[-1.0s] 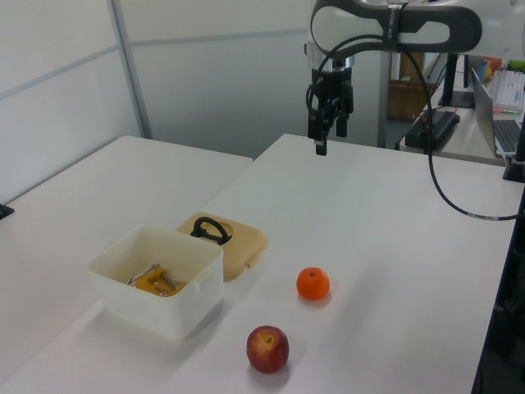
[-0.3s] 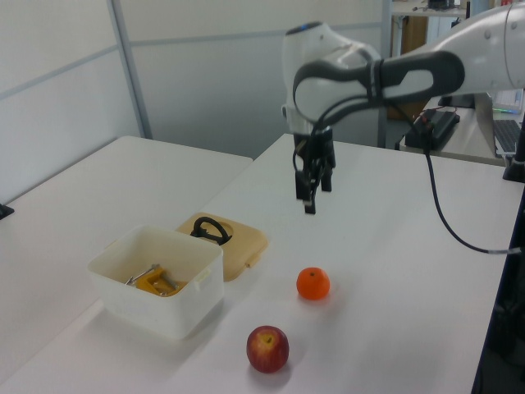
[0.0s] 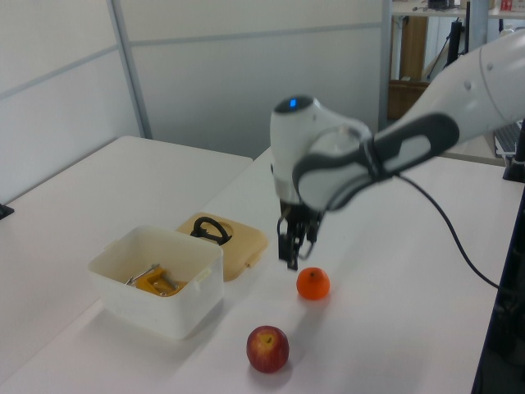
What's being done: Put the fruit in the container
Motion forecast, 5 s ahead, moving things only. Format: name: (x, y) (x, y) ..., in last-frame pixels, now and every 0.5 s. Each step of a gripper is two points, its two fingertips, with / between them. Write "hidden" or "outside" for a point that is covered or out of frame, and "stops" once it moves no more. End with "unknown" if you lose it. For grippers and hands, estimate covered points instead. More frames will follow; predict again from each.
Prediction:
orange: (313, 283) (313, 283) (313, 283) (313, 283) (285, 249) (238, 207) (188, 249) (185, 286) stops
red apple: (267, 349) (267, 349) (267, 349) (267, 349) (267, 349) (267, 349) (267, 349) (267, 349) (267, 349) (267, 349) (258, 342)
gripper: (312, 238)/(295, 263) (313, 267)/(294, 294) (319, 268)/(301, 295) (323, 274)/(310, 297) (299, 244)/(282, 265) (254, 203)/(230, 218) (207, 246)/(177, 257) (210, 249)/(173, 266) (254, 271)/(225, 300) (276, 328)/(252, 364) (280, 344)/(260, 378)

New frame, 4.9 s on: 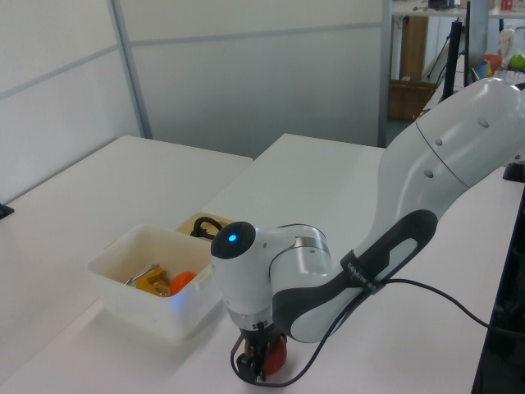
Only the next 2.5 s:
red apple: (266, 352) (228, 306) (205, 241) (194, 262) (199, 263) (199, 263)
gripper: (281, 344)/(261, 379) (248, 310)/(222, 338) (222, 243)/(190, 262) (208, 244)/(169, 256) (210, 234)/(172, 250) (278, 206)/(254, 232)

